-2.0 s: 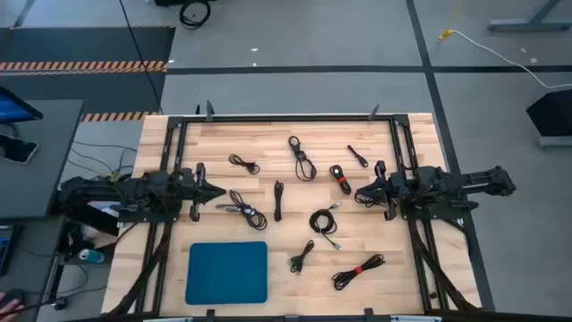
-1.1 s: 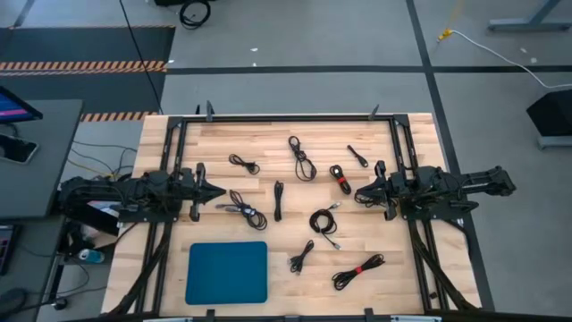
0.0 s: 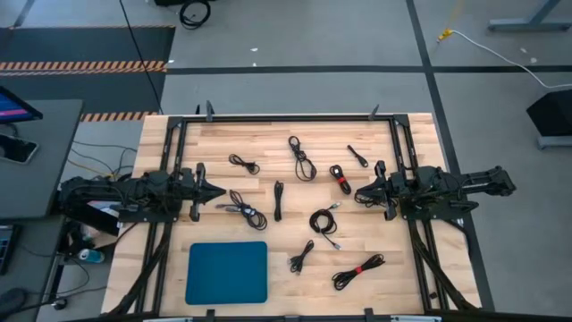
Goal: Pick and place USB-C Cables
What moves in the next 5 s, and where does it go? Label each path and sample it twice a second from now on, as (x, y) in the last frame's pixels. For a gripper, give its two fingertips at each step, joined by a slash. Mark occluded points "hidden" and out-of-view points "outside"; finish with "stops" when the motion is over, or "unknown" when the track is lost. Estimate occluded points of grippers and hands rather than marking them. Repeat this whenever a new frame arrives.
robot's left gripper: (226, 191)/(226, 193) (226, 191)/(226, 192) (207, 169)/(206, 170) (201, 163)/(201, 164) (202, 163)/(202, 164) (204, 162)/(204, 163) (221, 144)/(227, 154) (245, 153)/(249, 164) (247, 161)/(252, 170) (250, 162)/(257, 169) (249, 159)/(256, 166)
robot's right gripper: (357, 191)/(357, 190) (357, 191)/(357, 190) (357, 191)/(357, 190) (368, 174)/(368, 173) (383, 163)/(383, 161) (392, 149)/(391, 147) (395, 143)/(392, 136) (389, 143)/(385, 134) (376, 154)/(370, 143) stops

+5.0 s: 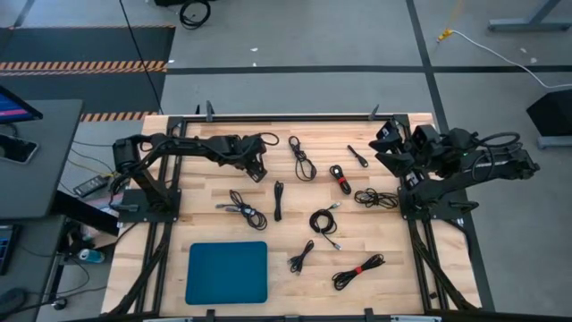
small black bundled cable: (244, 164) hidden hidden hidden hidden hidden hidden (241, 281) stops
robot's left gripper: (249, 159)/(256, 166) (250, 167)/(257, 173) (256, 170)/(256, 171) (251, 206)/(251, 207) (226, 266)/(226, 266) (237, 293)/(237, 294) (235, 279)/(239, 286) (256, 210)/(258, 219) (262, 206)/(261, 218) (263, 211)/(260, 222) (261, 213)/(259, 223)

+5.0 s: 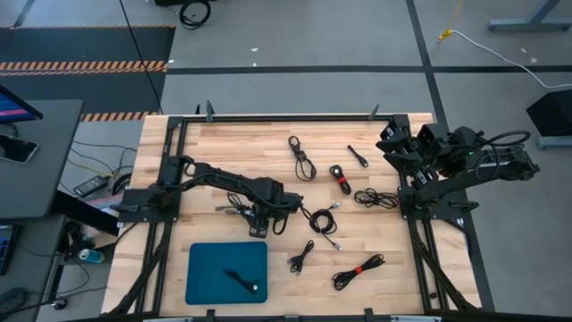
dark cable with silver connectors: (244, 212) (240, 217) (248, 231) (230, 260) (215, 280) (223, 270) (238, 259) (232, 266) (235, 263) stops
robot's left gripper: (261, 213)/(259, 223) (255, 213)/(255, 214) (271, 223)/(271, 225) (245, 255)/(245, 257) (234, 279)/(234, 281) (240, 263)/(240, 264) (253, 248)/(253, 249) (248, 258)/(248, 259) (249, 255)/(249, 259) (247, 249)/(247, 258) (252, 241)/(253, 248)
robot's right gripper: (384, 154)/(377, 143) (384, 154)/(377, 143) (384, 154)/(377, 143) (390, 156)/(382, 145) (392, 156)/(384, 145) (393, 158)/(384, 147) (394, 160)/(385, 150) (396, 163)/(386, 153) stops

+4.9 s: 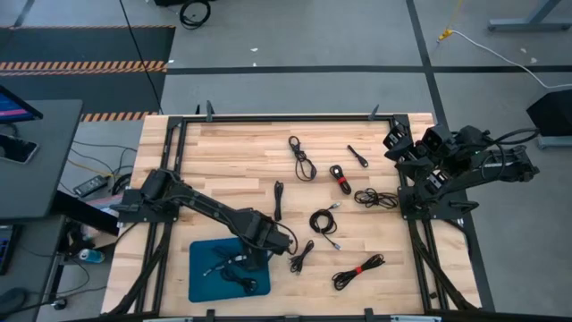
small black bundled cable: (240, 281) (240, 281) (240, 276) (241, 272) (243, 265) (248, 256) (252, 247) stops
dark cable with silver connectors: (233, 259) (233, 259) (234, 256) (234, 252) (236, 246) (239, 239) (242, 231) stops
teal tray: (229, 269) (229, 269) (230, 265) (232, 262) (234, 256) (239, 246) (243, 237) stops
robot's left gripper: (248, 239)/(250, 246) (253, 228)/(254, 236) (243, 230)/(245, 241) (241, 229)/(243, 240) (244, 221)/(244, 221) (247, 205)/(247, 205) (248, 202)/(250, 207) (261, 181)/(266, 190) (258, 153)/(266, 163) (251, 148)/(260, 158) (251, 148)/(260, 158)
robot's right gripper: (394, 164)/(384, 154) (392, 165)/(383, 155) (393, 167)/(384, 157) (394, 168)/(384, 157) (394, 168)/(384, 157) (394, 168)/(384, 157) (394, 168)/(384, 157) (384, 172)/(375, 162) (359, 192)/(358, 186) (378, 208)/(381, 203) (384, 211)/(388, 204)

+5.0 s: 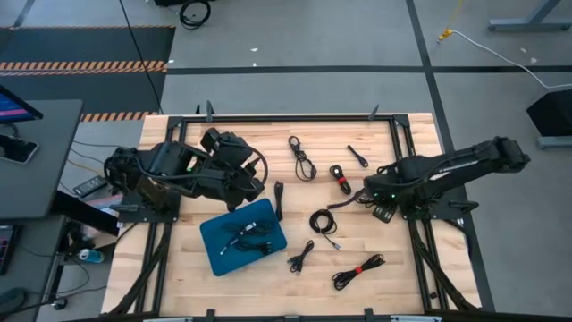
loosely coiled black cable: (375, 199) (375, 199) (375, 199) (371, 198) (355, 197) (331, 200) (322, 201) (333, 200) (340, 191) stops
robot's left gripper: (251, 148)/(260, 158) (251, 149)/(260, 159) (251, 149)/(260, 159) (251, 149)/(260, 159) (251, 149)/(260, 159) (257, 149)/(266, 159) (282, 152)/(292, 166) (299, 176)/(305, 193) (314, 178)/(319, 197) (318, 177)/(323, 195) (329, 181)/(333, 197)
robot's right gripper: (384, 211)/(388, 204) (379, 210)/(385, 199) (372, 206)/(379, 195) (374, 205)/(374, 204) (347, 201)/(347, 199) (321, 206)/(321, 205) (324, 207)/(324, 206) (340, 206)/(339, 205) (350, 196)/(349, 195) (342, 197)/(341, 195) (342, 197)/(341, 196)

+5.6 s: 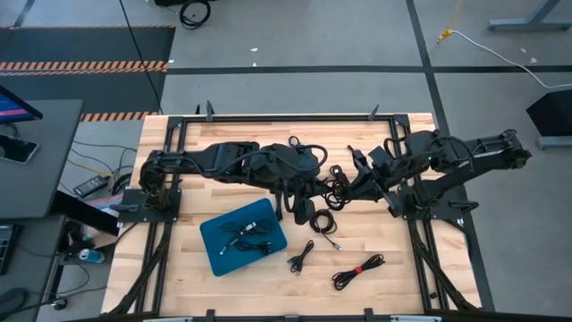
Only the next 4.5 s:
loosely coiled black cable: (337, 192) (336, 192) (322, 205) (289, 213) (271, 227) (261, 235) (253, 237) stops
robot's left gripper: (331, 189)/(331, 190) (330, 190)/(330, 190) (325, 196)/(325, 196) (292, 200)/(292, 200) (264, 214)/(264, 214) (254, 219)/(254, 219) (245, 231)/(245, 231) (232, 242)/(232, 242) (233, 248)/(234, 248) (232, 244)/(236, 249)
robot's right gripper: (344, 197)/(342, 196) (348, 201)/(339, 186) (369, 196)/(361, 184) (382, 192)/(372, 180) (381, 192)/(371, 180) (378, 192)/(368, 180) (378, 192)/(368, 181) (375, 193)/(365, 182) (369, 196)/(361, 184) (369, 195)/(361, 184)

